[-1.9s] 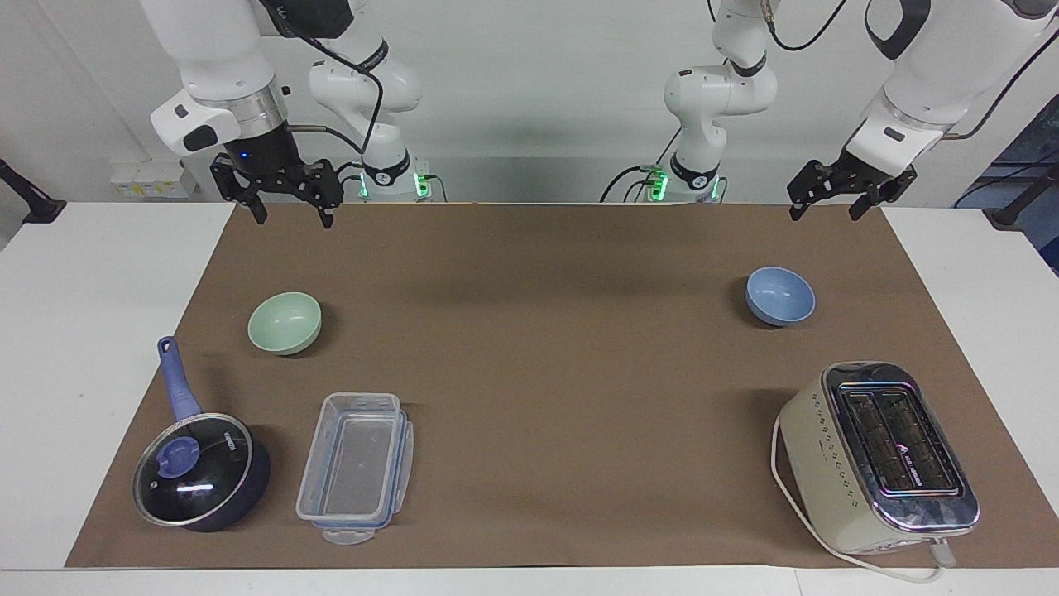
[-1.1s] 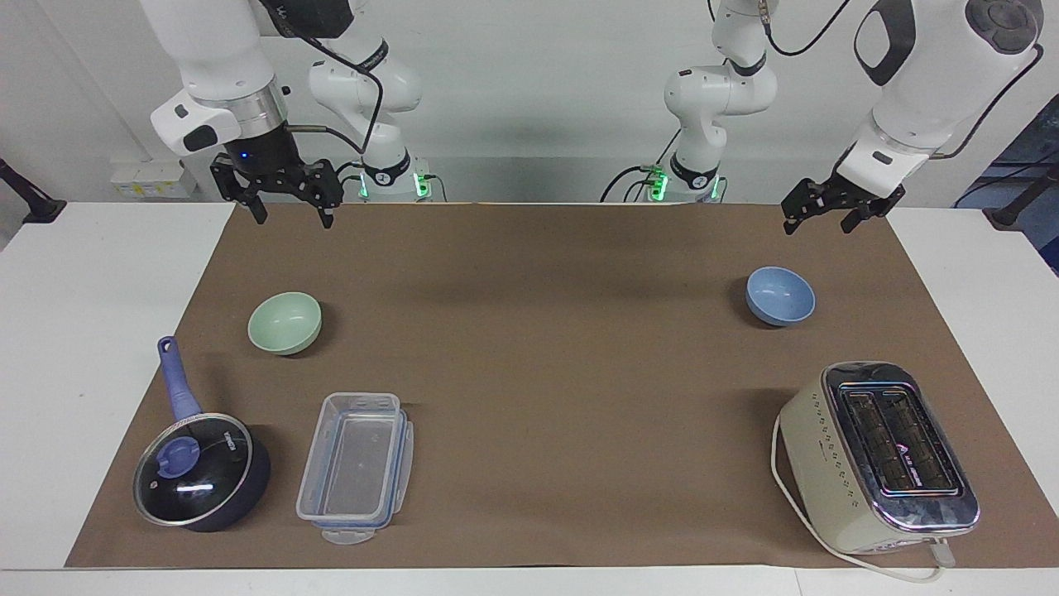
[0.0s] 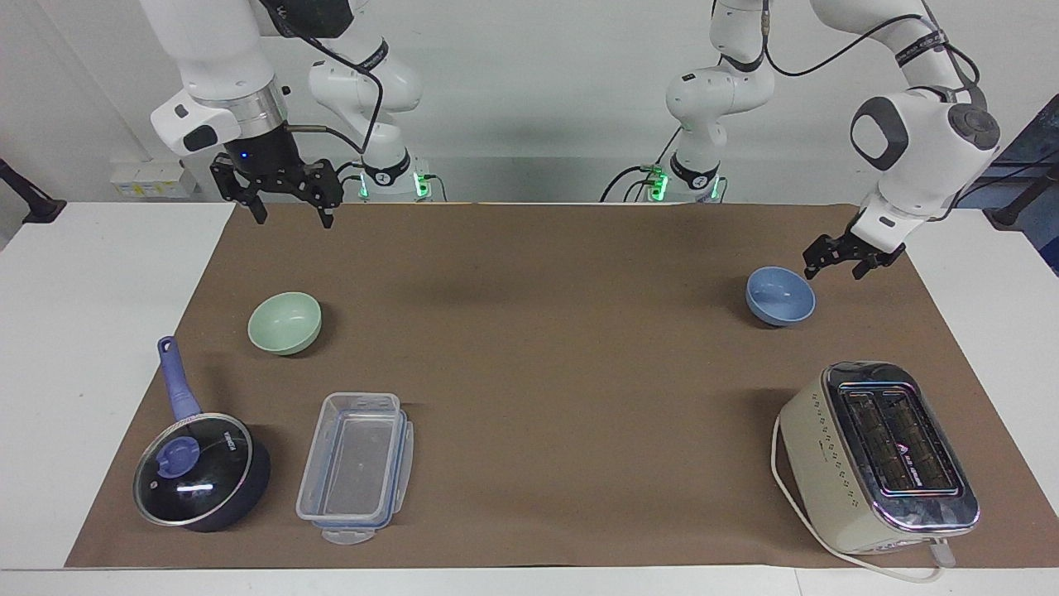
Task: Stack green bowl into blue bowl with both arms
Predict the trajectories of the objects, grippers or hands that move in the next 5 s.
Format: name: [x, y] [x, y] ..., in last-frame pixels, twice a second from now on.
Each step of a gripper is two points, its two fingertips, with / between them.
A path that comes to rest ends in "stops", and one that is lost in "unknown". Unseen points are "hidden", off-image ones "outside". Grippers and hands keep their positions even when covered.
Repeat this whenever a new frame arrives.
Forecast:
blue bowl: [779, 296] [779, 296] [780, 298] [786, 294] [766, 291] [671, 293] [590, 291] [581, 292] stops
robot's left gripper: [813, 275]/[858, 273] [804, 295]/[843, 295] [795, 306]/[811, 305] [811, 300]/[813, 300] [792, 298]/[795, 298] [697, 299]/[700, 299] [615, 299]/[618, 299] [592, 301]/[612, 301] [656, 315]/[698, 314] [745, 292]/[793, 293] [777, 247]/[830, 246]

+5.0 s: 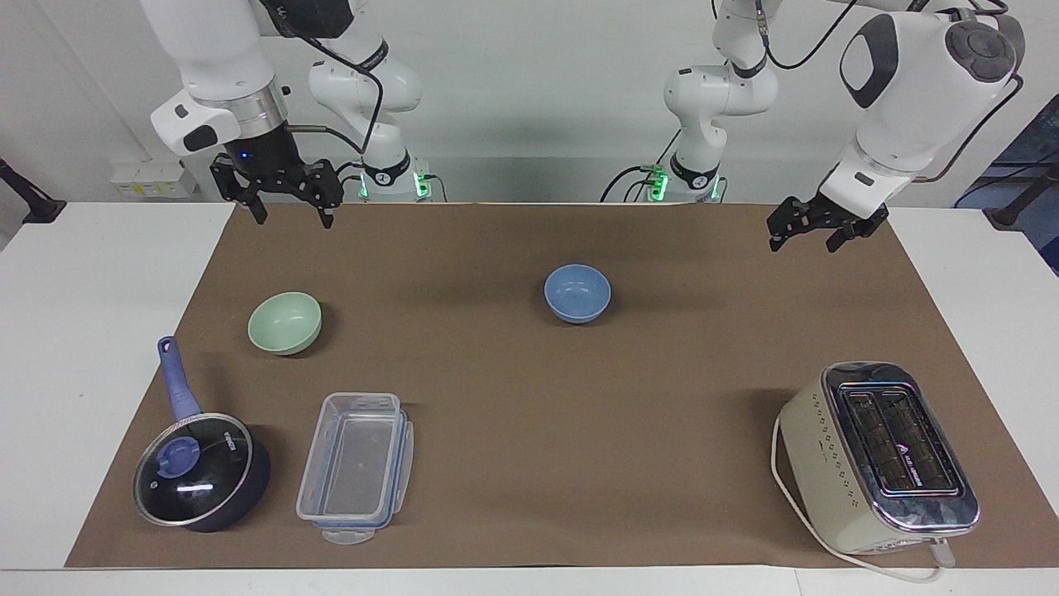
green bowl: [285, 323] [285, 323] [285, 323] [285, 323] [285, 323] [285, 323] [285, 323] [285, 323] [286, 323] [289, 326] [322, 281]
robot's right gripper: [265, 219]/[327, 223] [265, 219]/[327, 223] [265, 219]/[327, 223] [263, 220]/[325, 224] [244, 232]/[302, 237] [241, 252]/[294, 256] [233, 274]/[281, 275] [226, 315]/[272, 316] [242, 329]/[273, 330] [257, 328]/[259, 328] [270, 288]/[273, 288]

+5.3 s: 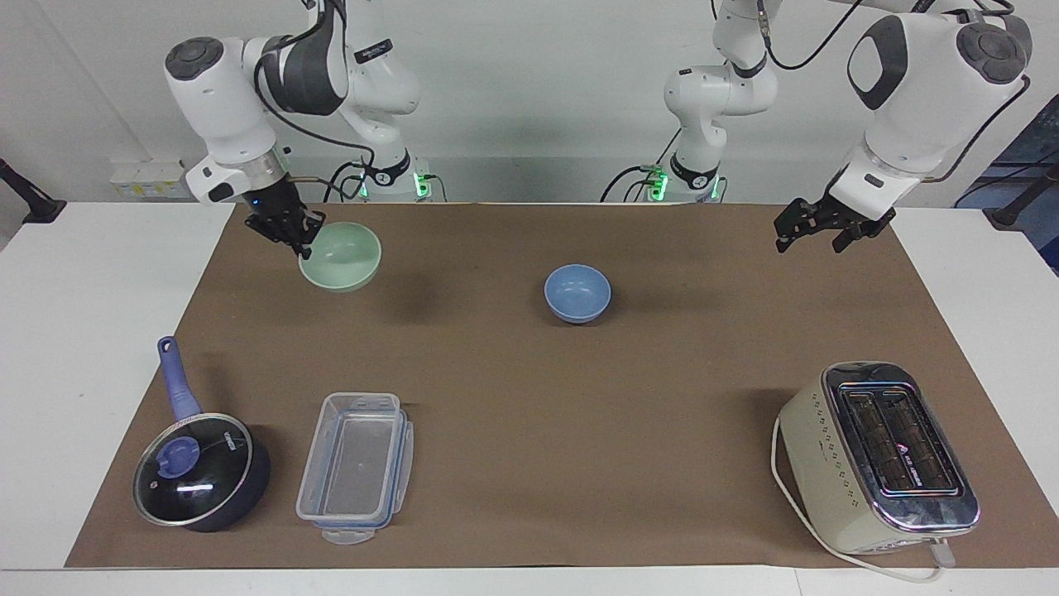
green bowl: [339, 257] [427, 237] [524, 236] [585, 249] [581, 271] [581, 284] stops
robot's right gripper: [307, 254]/[309, 254] [387, 236]/[389, 236] [495, 238]/[497, 238] [551, 250]/[553, 250] [546, 273]/[548, 273] [548, 287]/[550, 287] [538, 289]/[558, 287] [526, 283]/[570, 280] [499, 266]/[548, 265] [393, 240]/[445, 247] [294, 205]/[344, 216]

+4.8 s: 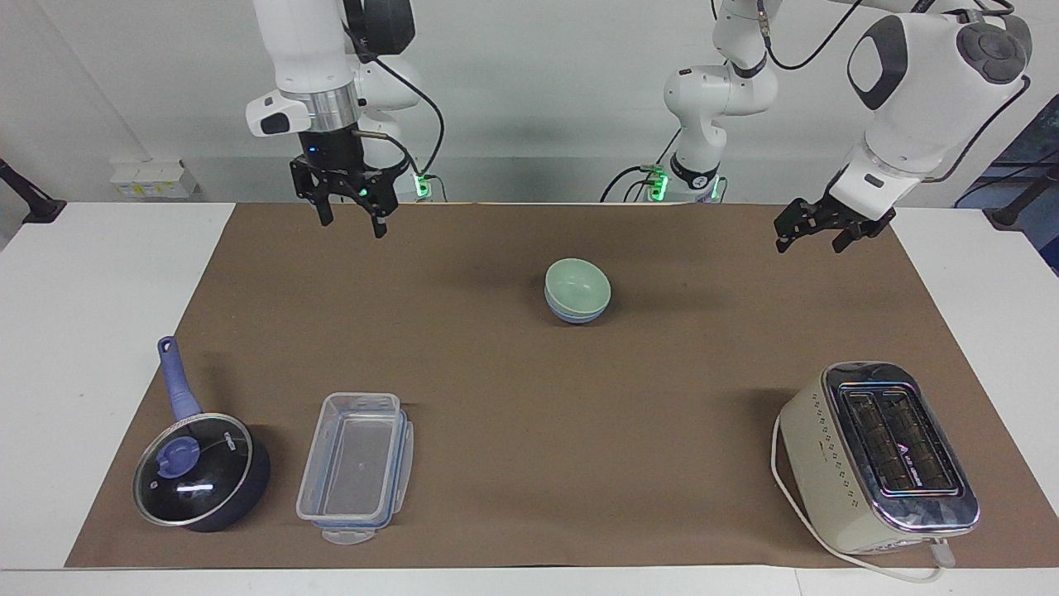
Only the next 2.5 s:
robot's right gripper: [329, 223]/[379, 234] [246, 168]/[297, 178] [230, 174]/[285, 186] [233, 178]/[289, 190] [242, 188]/[301, 195] [242, 190]/[302, 194]

